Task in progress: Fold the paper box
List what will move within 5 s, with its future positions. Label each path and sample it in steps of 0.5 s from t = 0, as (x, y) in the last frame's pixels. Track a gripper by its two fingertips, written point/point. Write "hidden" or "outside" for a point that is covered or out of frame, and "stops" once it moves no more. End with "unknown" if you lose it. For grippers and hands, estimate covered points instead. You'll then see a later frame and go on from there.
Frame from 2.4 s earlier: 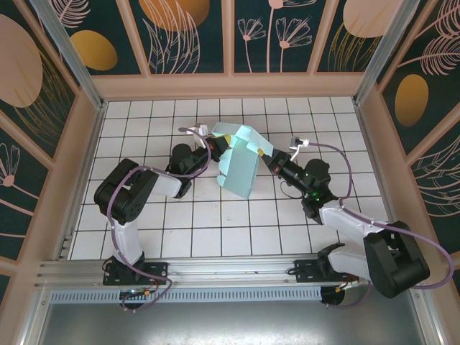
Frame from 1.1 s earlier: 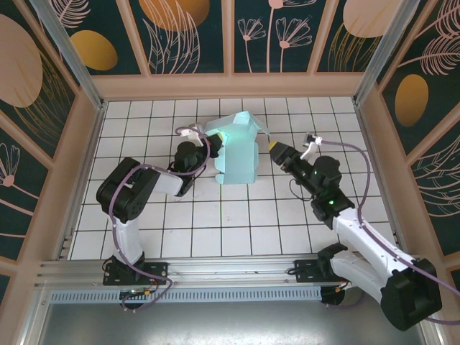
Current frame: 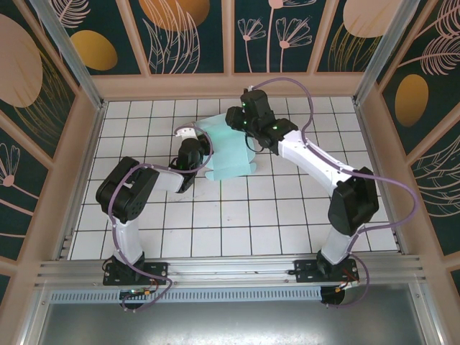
light blue paper box: (229, 146) (229, 146) (230, 148) (235, 155) (236, 156) (235, 155) (236, 151) (242, 146) (250, 140) (247, 145) (246, 146)
robot's left gripper: (204, 134)/(204, 134) (203, 135)/(204, 134) (204, 137)/(204, 137) (218, 141)/(218, 141) (220, 139)/(221, 139) (220, 140)/(220, 140) (221, 138)/(221, 138) (221, 135)/(221, 135) (229, 132)/(229, 132) (233, 133)/(233, 133) (235, 134)/(235, 134)
robot's right gripper: (231, 114)/(238, 116) (233, 119)/(233, 119) (238, 124)/(248, 125) (266, 120)/(274, 119) (258, 134)/(263, 131) (244, 141)/(250, 137) (254, 139)/(267, 132) (248, 162)/(264, 154) (273, 153)/(289, 150) (269, 139)/(284, 130) (259, 121)/(270, 118)

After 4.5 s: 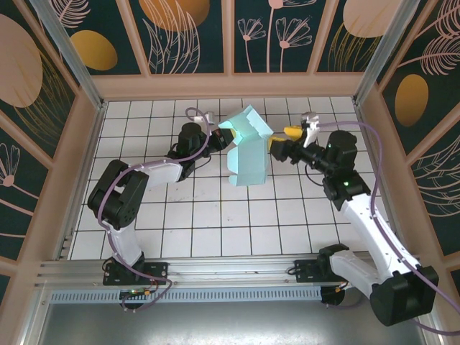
light blue paper box: (247, 145) (246, 146) (244, 147) (243, 148) (245, 149) (247, 149) (248, 149) (248, 149) (246, 149) (242, 149) (235, 151)
robot's left gripper: (233, 133)/(234, 133) (235, 134)/(235, 134) (234, 135)/(235, 135) (233, 136)/(233, 136) (232, 137)/(233, 137) (233, 137)/(233, 137) (232, 138)/(233, 138) (232, 139)/(232, 139) (230, 137)/(230, 137) (224, 139)/(224, 139) (217, 137)/(217, 137)
robot's right gripper: (270, 138)/(284, 130) (259, 121)/(269, 118) (252, 129)/(261, 125) (249, 130)/(261, 123) (252, 132)/(262, 125) (258, 127)/(265, 123) (264, 123)/(266, 122) (264, 124)/(264, 124) (243, 132)/(263, 121) (251, 116)/(274, 110) (259, 118)/(280, 115)

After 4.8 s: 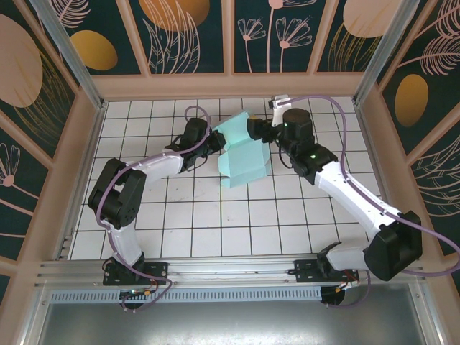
light blue paper box: (241, 149) (227, 152) (210, 178) (206, 186) (209, 184) (212, 179) (215, 176) (216, 173) (221, 167) (227, 165) (227, 165)
robot's left gripper: (222, 140)/(223, 140) (207, 133)/(208, 133) (201, 157)/(201, 157) (195, 164)/(205, 171) (195, 156)/(211, 165) (197, 150)/(216, 160) (155, 131)/(180, 127) (159, 134)/(183, 129) (164, 132)/(187, 126) (172, 132)/(194, 126) (172, 138)/(194, 133)
robot's right gripper: (252, 119)/(273, 114) (260, 121)/(280, 118) (260, 123)/(281, 120) (258, 128)/(278, 125) (256, 132)/(275, 129) (254, 133)/(273, 129) (236, 149)/(253, 144) (220, 157)/(236, 151) (251, 165)/(268, 163) (256, 161)/(273, 156) (252, 160)/(257, 153)

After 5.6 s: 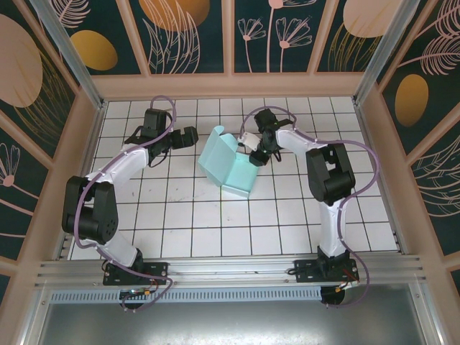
light blue paper box: (227, 165) (227, 162) (227, 159) (227, 155) (235, 152) (243, 148) stops
robot's left gripper: (172, 139)/(193, 135) (172, 140)/(193, 136) (172, 140)/(193, 136) (171, 143)/(193, 139) (167, 141)/(189, 137) (168, 140)/(191, 136) (168, 139)/(190, 135) (176, 125)/(197, 127) (200, 110)/(212, 116) (214, 127)/(220, 132) (215, 134)/(217, 135)
robot's right gripper: (254, 162)/(255, 158) (253, 163)/(254, 160) (253, 161)/(253, 161) (252, 159)/(253, 158) (267, 160)/(268, 159) (263, 164)/(275, 161) (278, 158)/(292, 159) (269, 166)/(283, 165) (265, 156)/(282, 153) (266, 161)/(282, 157) (266, 161)/(282, 158)

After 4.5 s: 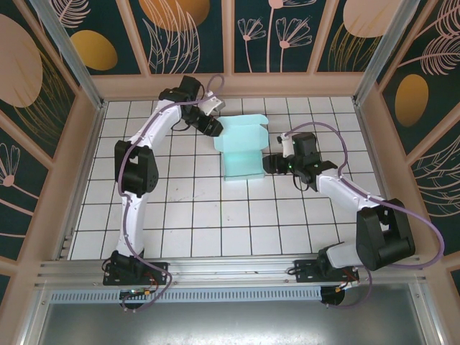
light blue paper box: (241, 147) (242, 147) (246, 149) (244, 155) (242, 160) (241, 163) (241, 163) (241, 163) (241, 158) (242, 152) (244, 150)
robot's left gripper: (214, 128)/(220, 132) (215, 134)/(217, 135) (217, 140)/(217, 140) (214, 151)/(214, 151) (213, 151)/(213, 151) (213, 151)/(213, 151) (212, 149)/(214, 152) (213, 149)/(215, 151) (216, 149)/(216, 149) (219, 138)/(219, 138) (223, 135)/(223, 135)
robot's right gripper: (266, 161)/(282, 158) (266, 161)/(282, 158) (266, 160)/(282, 156) (266, 145)/(280, 137) (265, 150)/(267, 148) (263, 148)/(265, 146) (265, 146)/(265, 146) (264, 147)/(264, 147) (265, 147)/(265, 147) (265, 144)/(265, 144) (267, 140)/(267, 140)

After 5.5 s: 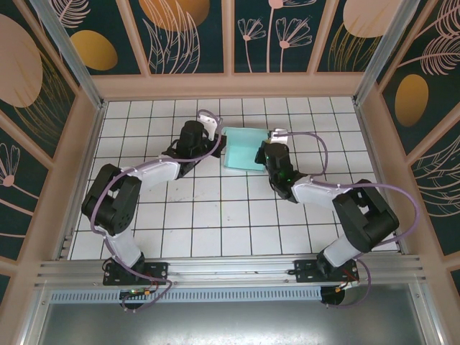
light blue paper box: (245, 149) (241, 150) (240, 152) (239, 157) (240, 158) (240, 159) (240, 160) (240, 161) (242, 163) (247, 165) (249, 167)
robot's left gripper: (225, 137)/(225, 137) (223, 138)/(223, 138) (222, 142)/(222, 142) (220, 147)/(220, 147) (219, 150)/(219, 150) (220, 152)/(220, 152) (216, 154)/(223, 157) (199, 155)/(218, 162) (210, 148)/(225, 148) (224, 164)/(231, 163) (222, 157)/(234, 155)
robot's right gripper: (267, 141)/(267, 142) (263, 143)/(263, 143) (261, 148)/(261, 148) (259, 155)/(259, 155) (250, 159)/(261, 159) (257, 146)/(277, 145) (245, 141)/(264, 141) (246, 154)/(266, 154) (250, 158)/(272, 157) (255, 159)/(274, 162) (260, 158)/(279, 165)

